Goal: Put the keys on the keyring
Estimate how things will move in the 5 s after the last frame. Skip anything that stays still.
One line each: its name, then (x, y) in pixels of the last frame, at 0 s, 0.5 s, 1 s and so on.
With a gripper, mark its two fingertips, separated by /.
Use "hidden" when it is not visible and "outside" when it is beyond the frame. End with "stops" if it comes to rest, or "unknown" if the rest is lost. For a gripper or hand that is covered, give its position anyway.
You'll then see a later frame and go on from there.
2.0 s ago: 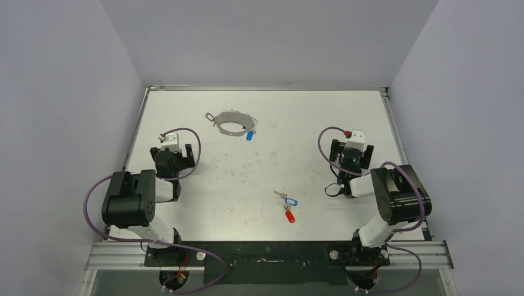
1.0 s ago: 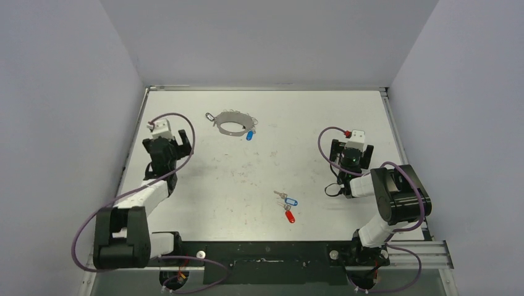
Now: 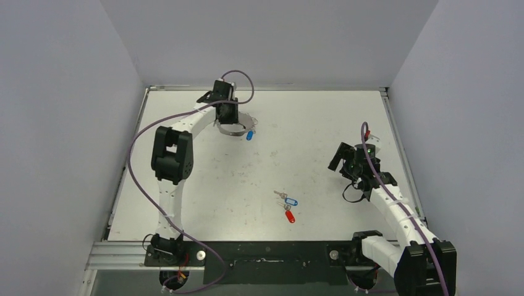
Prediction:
large metal keyring with tags: (234, 124) (234, 132) (235, 155) (239, 187) (238, 187) (238, 187) (234, 183) (234, 184) (233, 183) (236, 183) (237, 181)
robot's left gripper: (231, 123)/(237, 123) (230, 126)/(234, 126) (232, 160)/(236, 160) (226, 181)/(238, 183) (209, 198)/(219, 191) (218, 189)/(224, 184) (220, 170)/(229, 166) (210, 190)/(221, 186) (217, 190)/(223, 187) (216, 185)/(226, 183) (211, 199)/(221, 195)
robot's right gripper: (331, 163)/(354, 173) (325, 170)/(347, 179) (316, 167)/(337, 174) (289, 171)/(310, 172) (252, 172)/(265, 168) (254, 185)/(260, 183) (239, 198)/(251, 196) (245, 182)/(258, 180) (237, 199)/(246, 197) (235, 198)/(250, 194) (248, 177)/(264, 174)

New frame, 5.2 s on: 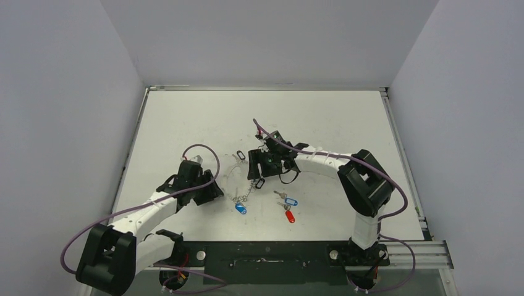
robot's left gripper: (213, 198)/(222, 194) (213, 194)/(221, 189) (215, 194)/(223, 189) (215, 194)/(223, 189) (215, 194)/(222, 190) (219, 197)/(228, 194) (226, 191)/(234, 190) (232, 184)/(240, 183) stops
robot's right gripper: (249, 178)/(264, 175) (252, 189)/(264, 185) (245, 202)/(251, 199) (245, 199)/(247, 198) (255, 195)/(260, 192) (254, 190)/(260, 187) (245, 192)/(249, 191) (247, 194)/(253, 193) (249, 196)/(253, 195) (251, 196)/(252, 195) (253, 192)/(255, 191)

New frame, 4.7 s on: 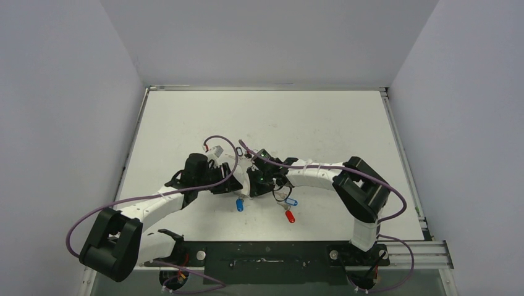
large metal keyring with tags: (242, 178) (244, 178) (248, 179) (254, 184) (257, 187) (258, 189) (258, 193) (259, 195) stops
robot's left gripper: (234, 187)/(242, 186) (234, 181)/(241, 181) (237, 172)/(243, 174) (248, 176)/(252, 184) (252, 183)/(254, 193) (251, 180)/(254, 190) (250, 175)/(252, 185) (254, 183)/(255, 191) (258, 188)/(259, 197) (261, 189)/(261, 196) (262, 191)/(263, 198)
robot's right gripper: (251, 196)/(253, 195) (254, 187)/(255, 186) (258, 186)/(259, 184) (259, 188)/(260, 187) (259, 190)/(260, 188) (259, 190)/(260, 189) (261, 191)/(262, 190) stops

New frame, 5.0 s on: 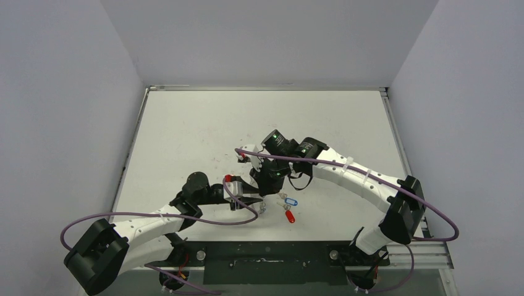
robot's left gripper: (262, 191)/(263, 198) (263, 193)/(263, 195) (257, 190)/(257, 192) (253, 187)/(254, 188) (253, 186)/(253, 188) (253, 186)/(253, 188) (252, 187)/(253, 189) (248, 183)/(252, 192) (252, 185)/(254, 193) (257, 186)/(259, 194) (260, 189)/(260, 192)
robot's right gripper: (260, 195)/(261, 193) (261, 196)/(262, 194) (259, 182)/(267, 168) (258, 185)/(262, 171) (254, 192)/(256, 178) (254, 189)/(255, 184) (254, 189)/(254, 187) (261, 188)/(261, 186) stops

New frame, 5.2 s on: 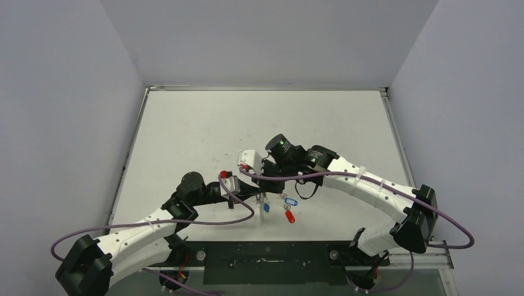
robot's right gripper: (260, 191)/(260, 188) (266, 184)/(269, 169) (260, 183)/(262, 173) (259, 194)/(260, 185) (254, 188)/(254, 186) (256, 189)/(256, 187) (255, 191)/(255, 186) (255, 194)/(255, 186) (258, 188)/(258, 180) (256, 188)/(256, 181) (255, 192)/(255, 184)

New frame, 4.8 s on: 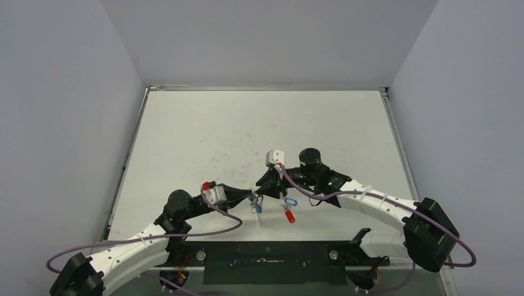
robot's right gripper: (255, 192)/(255, 185) (256, 194)/(257, 186) (254, 196)/(255, 190) (253, 194)/(253, 192) (254, 188)/(254, 187) (256, 192)/(257, 190) (254, 195)/(254, 193) (253, 196)/(253, 194) (254, 196)/(254, 194) (254, 194)/(255, 188) (256, 186)/(258, 174)

